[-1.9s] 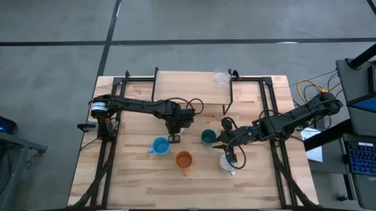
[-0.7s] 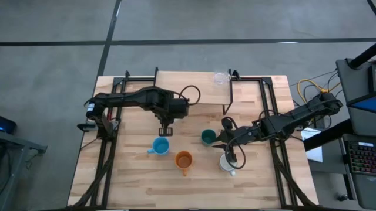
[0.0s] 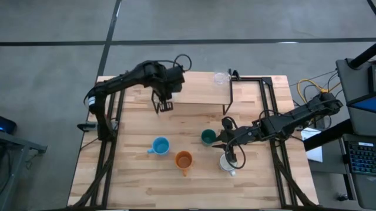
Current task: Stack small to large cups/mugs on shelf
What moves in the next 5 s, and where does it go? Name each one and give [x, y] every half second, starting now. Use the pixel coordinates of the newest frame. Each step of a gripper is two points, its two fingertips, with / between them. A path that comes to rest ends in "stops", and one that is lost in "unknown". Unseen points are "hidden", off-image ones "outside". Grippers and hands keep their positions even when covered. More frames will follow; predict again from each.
white mug: hidden hidden hidden [171, 77] [171, 80] [172, 83] [173, 94] [169, 107] [167, 100] [165, 94] [165, 93]
robot's left gripper: [167, 96]/[167, 96] [163, 80]/[163, 80] [166, 84]/[166, 84] [167, 81]/[167, 81] [168, 82]/[168, 82] [168, 88]/[168, 88] [170, 98]/[170, 98] [164, 111]/[164, 111] [162, 103]/[162, 103] [160, 96]/[160, 96] [160, 95]/[160, 95]
robot's right gripper: [212, 146]/[212, 142] [212, 146]/[211, 142] [212, 146]/[211, 143] [211, 150]/[211, 146] [213, 155]/[212, 151] stops

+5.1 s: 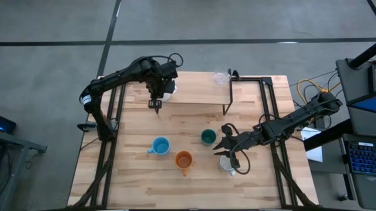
white mug: [165, 93] [166, 92] [166, 92] [166, 91] [166, 90] [166, 90] [166, 89] [166, 88] [166, 87] [166, 84] [165, 80]
robot's left gripper: [160, 96]/[160, 96] [162, 93]/[162, 93] [162, 93]/[162, 93] [162, 94]/[162, 94] [161, 93]/[161, 93] [161, 91]/[161, 94] [163, 87]/[163, 91] [162, 87]/[162, 91] [163, 86]/[163, 89] [164, 82]/[164, 86] [165, 79]/[166, 83]

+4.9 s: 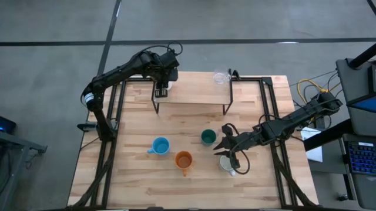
robot's left gripper: [165, 80]/[165, 84] [166, 77]/[166, 81] [167, 75]/[167, 79] [167, 74]/[167, 77] [166, 76]/[166, 80] [165, 76]/[165, 80] [162, 84]/[162, 88] [159, 110]/[158, 114] [136, 143]/[136, 144] [152, 155]/[152, 155] [153, 142]/[153, 142]
robot's right gripper: [214, 154]/[213, 150] [214, 154]/[213, 150] [214, 154]/[213, 150] [214, 154]/[213, 150] [214, 154]/[213, 150] [214, 154]/[213, 150] [214, 152]/[213, 149] [211, 135]/[212, 131] [204, 161]/[203, 157] [194, 173]/[193, 168] [208, 175]/[210, 170]

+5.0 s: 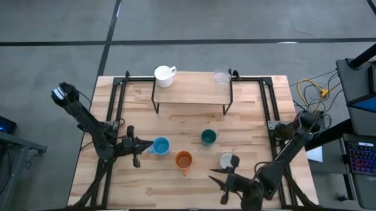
robot's left gripper: [153, 142]/[153, 142] [152, 149]/[152, 149] [146, 152]/[146, 152] [145, 151]/[145, 151] [145, 151]/[145, 151] [145, 152]/[145, 152] [146, 153]/[146, 153] stops
robot's right gripper: [208, 175]/[210, 170] [200, 192]/[202, 182] [187, 192]/[191, 183] [182, 182]/[187, 175] [182, 181]/[187, 174] [183, 177]/[189, 171] [182, 175]/[187, 168] [184, 172]/[189, 167] [189, 168]/[191, 165] [191, 166]/[193, 164] [191, 165]/[192, 163]

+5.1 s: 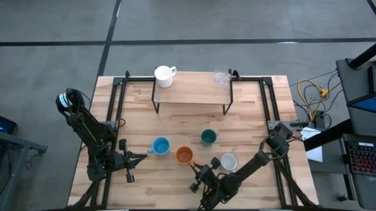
orange mug: [185, 156] [185, 156] [187, 156] [187, 156] [187, 156] [185, 155] [184, 151] [190, 130] [194, 98] [193, 88] [188, 82]
robot's right gripper: [191, 165]/[192, 163] [191, 165]/[192, 164] [194, 164]/[195, 163] [194, 164]/[195, 163] [195, 163]/[196, 162] [192, 162]/[193, 160] [192, 159]/[193, 157] [197, 139]/[198, 138] [200, 108]/[201, 107] [198, 95]/[199, 94] [194, 88]/[195, 87]

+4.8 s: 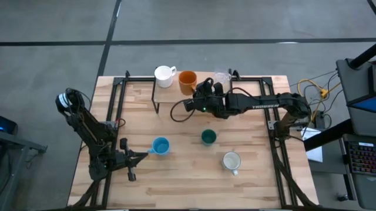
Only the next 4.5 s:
orange mug: [188, 83] [189, 81] [192, 78] [193, 76] stops
robot's right gripper: [194, 89]/[195, 88] [194, 87]/[195, 86] [196, 84]/[198, 83] [198, 80]/[199, 80] [199, 77]/[201, 77] [198, 78]/[200, 78] [199, 79]/[200, 78] [198, 80]/[199, 79] [196, 81]/[201, 79] [197, 77]/[201, 76]

